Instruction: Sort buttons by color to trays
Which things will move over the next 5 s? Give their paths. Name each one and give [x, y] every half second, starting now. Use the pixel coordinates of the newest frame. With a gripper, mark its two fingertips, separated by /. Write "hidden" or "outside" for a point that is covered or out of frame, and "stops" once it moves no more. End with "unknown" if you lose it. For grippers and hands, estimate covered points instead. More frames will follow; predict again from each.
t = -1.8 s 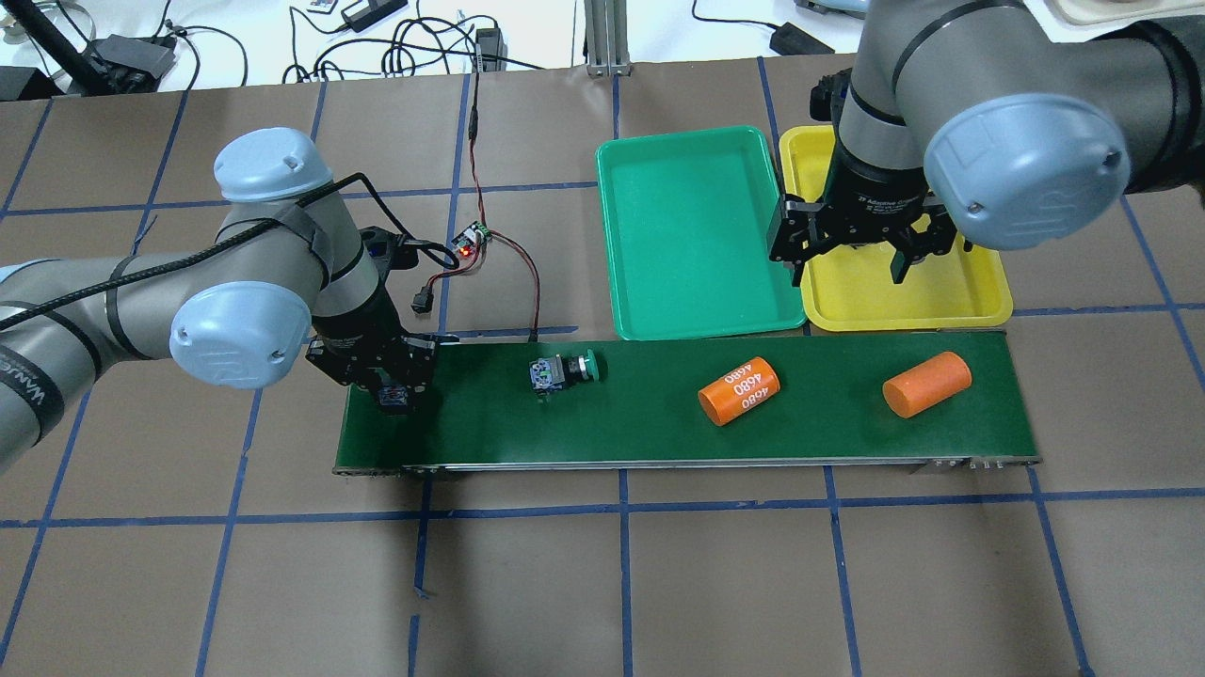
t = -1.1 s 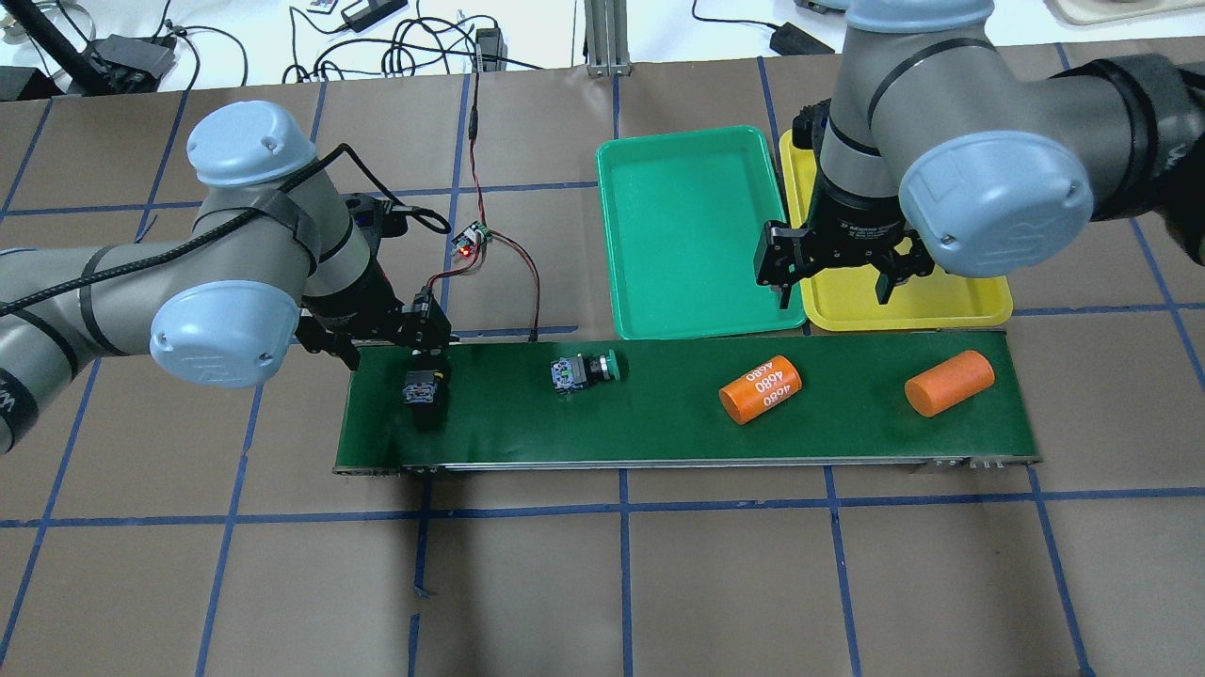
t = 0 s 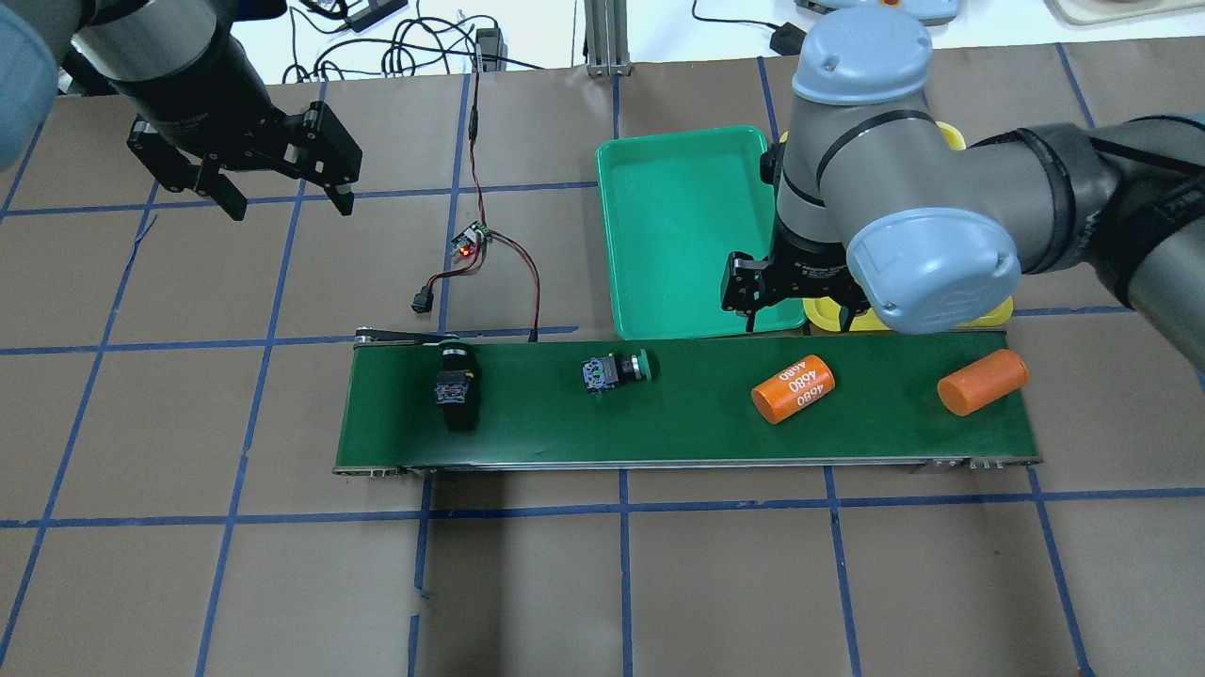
green-capped push button: [618, 370] [631, 370] [646, 370] [660, 370] [672, 370] [688, 371] [700, 372] [710, 372] [722, 372] [726, 364] [718, 317]
green-capped push button: [454, 378] [467, 376] [483, 375] [498, 375] [510, 374] [526, 374] [540, 374] [552, 374] [567, 374] [582, 374] [594, 373]
orange cylinder labeled 4680: [793, 389] [806, 389] [821, 389] [837, 388] [850, 386] [867, 385] [881, 385] [891, 381] [907, 379] [921, 378] [936, 377]
plain orange cylinder: [983, 382] [996, 382] [1024, 383] [1053, 383] [1058, 365] hidden hidden hidden hidden hidden hidden
robot's right gripper: [754, 323]/[840, 323] [714, 312]/[792, 346] [708, 310]/[778, 357] [683, 312]/[738, 368] [653, 314]/[695, 373] [663, 310]/[695, 369] [670, 321]/[702, 378] [685, 315]/[718, 372] [692, 334]/[725, 388] [702, 356]/[721, 385] [702, 328]/[721, 354]

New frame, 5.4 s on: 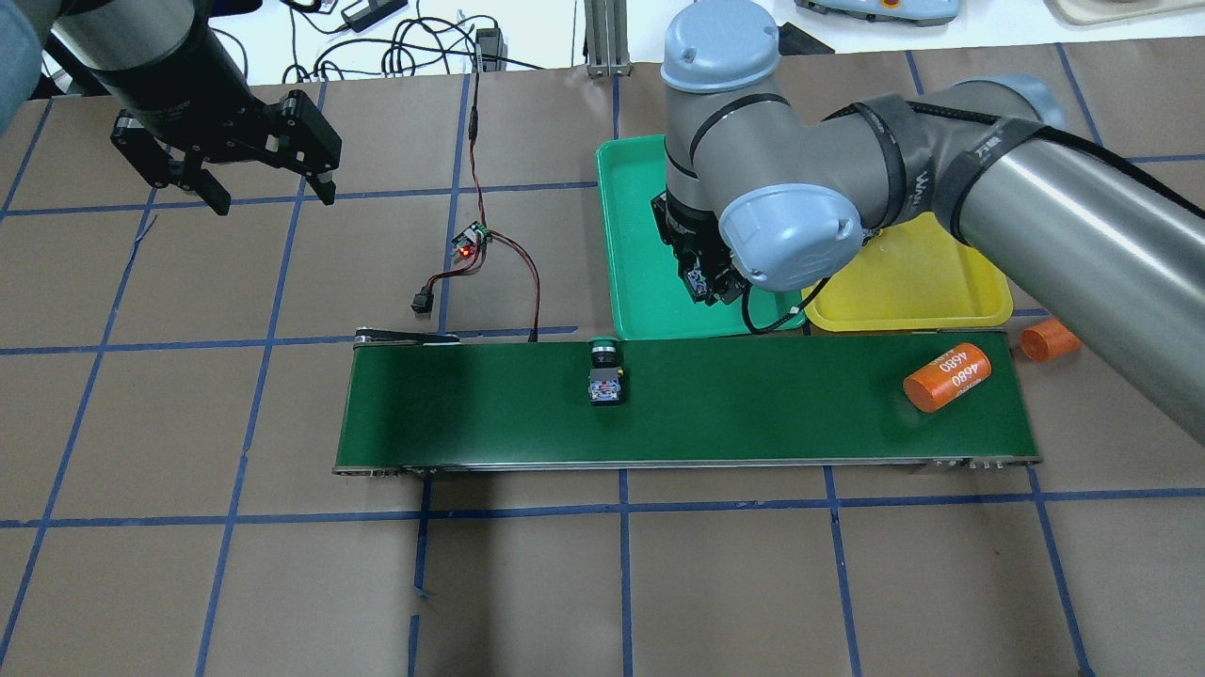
green-capped push button: [712, 280] [697, 277] [682, 273] [670, 271] hidden hidden hidden hidden hidden [670, 271] [659, 301]
green-capped push button: [604, 372] [621, 372] [637, 372] [653, 372] [669, 372] [686, 372] [694, 367] [695, 359] hidden [674, 207] hidden
orange cylinder labeled 4680: [947, 376] [964, 375] [981, 375] [997, 376] [1005, 382] hidden hidden hidden hidden hidden hidden
robot's right gripper: [688, 268]/[713, 292] [682, 224]/[708, 246] [674, 216]/[728, 259] [655, 285]/[727, 312] [655, 331]/[731, 345] [660, 369]/[733, 381] [686, 389]/[721, 395] [675, 355]/[708, 361] [648, 248]/[680, 256] [655, 194]/[690, 202] [637, 188]/[711, 207]

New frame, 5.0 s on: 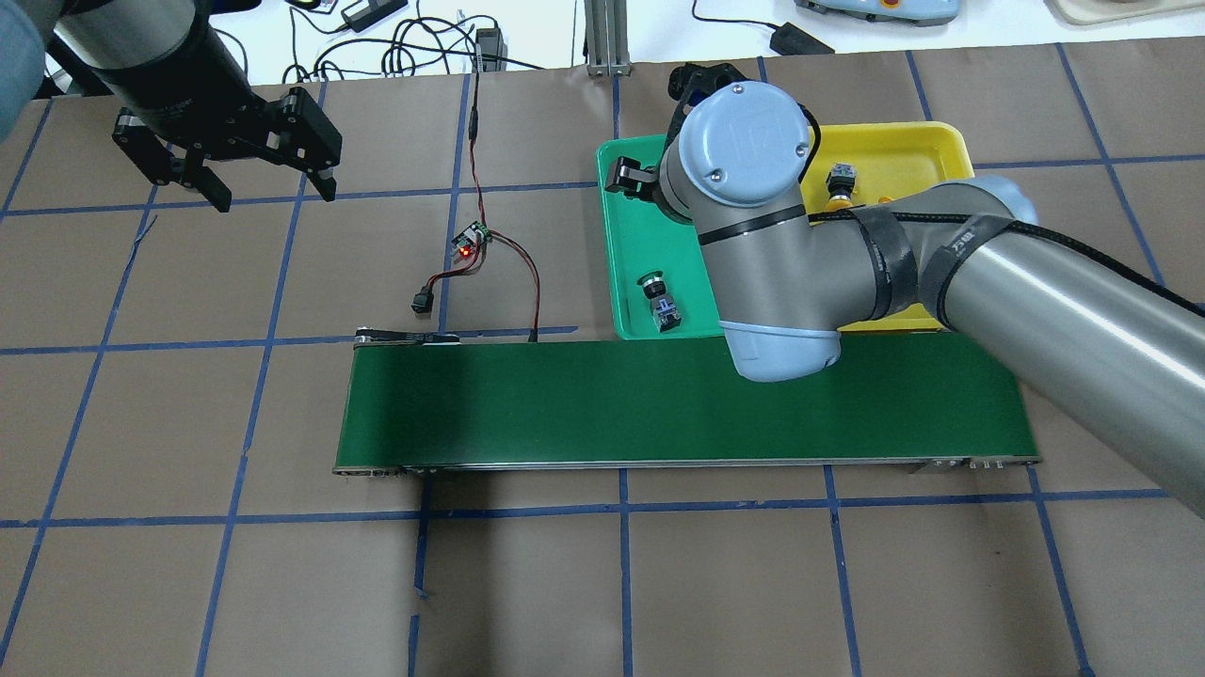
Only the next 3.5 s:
robot's right gripper: [636, 188]/[711, 207] [646, 193]/[722, 210] [685, 240]/[768, 249] [746, 256]/[833, 259] [777, 246]/[870, 250] [806, 258]/[902, 258] [827, 268]/[925, 269] [828, 267]/[928, 267]

